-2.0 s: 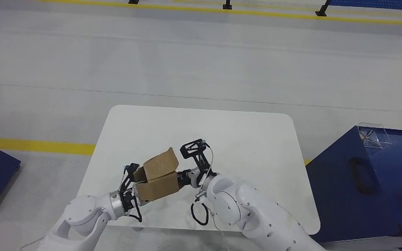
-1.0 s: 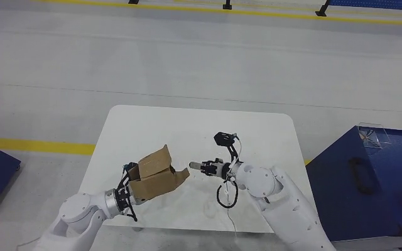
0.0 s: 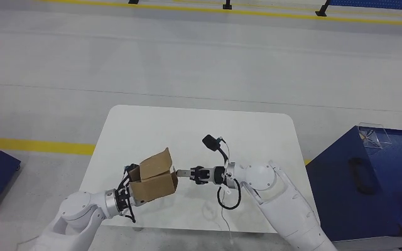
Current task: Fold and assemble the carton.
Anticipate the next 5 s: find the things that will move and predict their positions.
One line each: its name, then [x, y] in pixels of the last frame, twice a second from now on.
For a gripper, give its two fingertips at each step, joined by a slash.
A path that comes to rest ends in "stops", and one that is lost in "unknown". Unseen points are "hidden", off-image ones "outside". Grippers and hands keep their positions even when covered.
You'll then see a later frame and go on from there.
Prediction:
small brown cardboard carton: [153, 178] [156, 176] [155, 174] [156, 174] [156, 176] [158, 178] [161, 181] stops
robot's left gripper: [171, 181]/[171, 181] [173, 180]/[173, 179] [173, 178]/[173, 178] [174, 178]/[174, 178] [174, 179]/[174, 179] [176, 182]/[176, 181] [179, 185]/[179, 185] stops
robot's right gripper: [177, 172]/[196, 176] [174, 172]/[195, 176] [173, 168]/[193, 172] [175, 173]/[195, 177] [188, 170]/[208, 178] [183, 177]/[199, 186] [183, 175]/[199, 183] [180, 178]/[197, 185] [181, 174]/[197, 182] [182, 182]/[198, 190] [181, 177]/[196, 185]

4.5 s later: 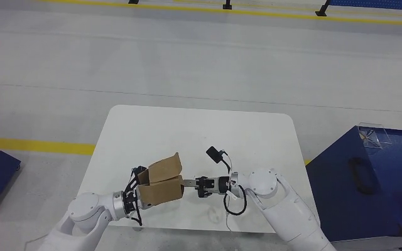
small brown cardboard carton: [161, 181] [161, 182] [161, 183] [161, 184] [200, 188] [193, 179] [183, 180] [180, 182] [183, 182] stops
robot's left gripper: [179, 185]/[179, 185] [178, 187]/[178, 187] [179, 188]/[179, 187] [179, 188]/[179, 187] [219, 207]/[219, 206] [206, 188]/[206, 188] [190, 195]/[190, 195] [200, 192]/[186, 183] [202, 198]/[171, 168] [203, 197]/[180, 161] [195, 194]/[179, 156]
robot's right gripper: [182, 182]/[198, 190] [181, 177]/[196, 185] [236, 131]/[241, 142] [235, 132]/[241, 142] [235, 132]/[242, 142] [235, 132]/[241, 142] [235, 132]/[242, 142] [235, 132]/[241, 142] [235, 132]/[241, 142] [235, 132]/[241, 142] [223, 137]/[230, 150]

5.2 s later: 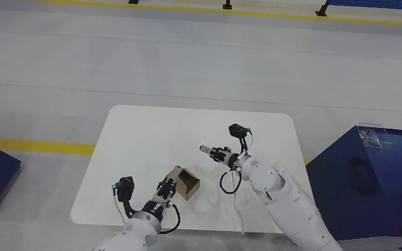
small brown cardboard carton: [184, 183] [184, 183] [184, 183] [184, 183] [184, 183] [184, 183] [176, 174] [173, 173] stops
robot's left gripper: [166, 195]/[179, 166] [150, 197]/[183, 182] [152, 198]/[184, 183] [155, 197]/[187, 184] [143, 187]/[175, 168] [159, 191]/[186, 169] [167, 195]/[195, 175] [161, 193]/[187, 170] [163, 193]/[183, 168] [166, 197]/[152, 170] [165, 190]/[147, 169]
robot's right gripper: [200, 147]/[222, 153] [185, 170]/[215, 158] [184, 178]/[213, 165] [187, 176]/[216, 164] [186, 172]/[215, 162] [198, 192]/[226, 178] [188, 174]/[217, 165] [185, 161]/[213, 157] [189, 156]/[217, 153] [178, 159]/[209, 150] [170, 165]/[200, 153]

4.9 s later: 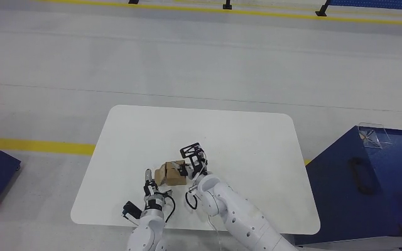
small brown cardboard carton: [173, 173] [173, 174] [173, 174] [171, 174] [167, 173] [173, 171] [180, 169] [185, 170] [187, 174] stops
robot's left gripper: [165, 189]/[146, 169] [164, 190]/[142, 170] [163, 187]/[136, 174] [159, 184]/[131, 174] [152, 179]/[121, 172] [155, 173]/[124, 166] [158, 173]/[131, 160] [172, 173]/[148, 154] [171, 187]/[146, 167] [166, 181]/[144, 161] [160, 181]/[150, 154]
robot's right gripper: [171, 164]/[201, 152] [172, 164]/[202, 154] [172, 166]/[202, 156] [172, 168]/[202, 157] [172, 169]/[201, 158] [172, 169]/[202, 158] [188, 158]/[218, 153] [195, 158]/[224, 153] [191, 161]/[220, 156] [200, 152]/[228, 153] [198, 152]/[224, 156]

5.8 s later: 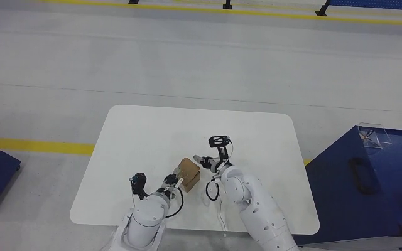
small brown cardboard carton: [187, 174] [187, 175] [187, 175] [187, 176] [186, 177] [185, 177] [185, 178] [182, 180] [181, 181] [185, 181] [189, 180]
robot's left gripper: [170, 191]/[179, 166] [174, 187]/[180, 172] [174, 187]/[180, 171] [175, 186]/[180, 172] [174, 187]/[180, 173] [173, 186]/[178, 173] [154, 178]/[172, 159] [154, 168]/[188, 178] [165, 181]/[197, 195] [167, 176]/[190, 185] [175, 177]/[190, 178]
robot's right gripper: [193, 157]/[221, 153] [191, 159]/[220, 154] [193, 156]/[223, 150] [188, 163]/[217, 154] [189, 162]/[218, 154] [188, 169]/[216, 157] [196, 160]/[225, 152] [184, 163]/[211, 150] [176, 160]/[202, 147] [187, 155]/[214, 146] [204, 142]/[232, 139]

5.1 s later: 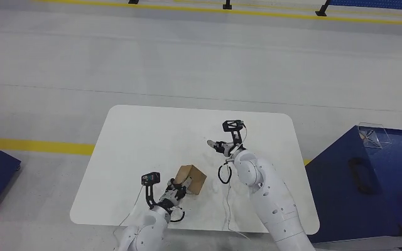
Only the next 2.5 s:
robot's left gripper: [178, 181]/[190, 178] [159, 193]/[176, 172] [169, 170]/[193, 172] [188, 180]/[188, 180] stops

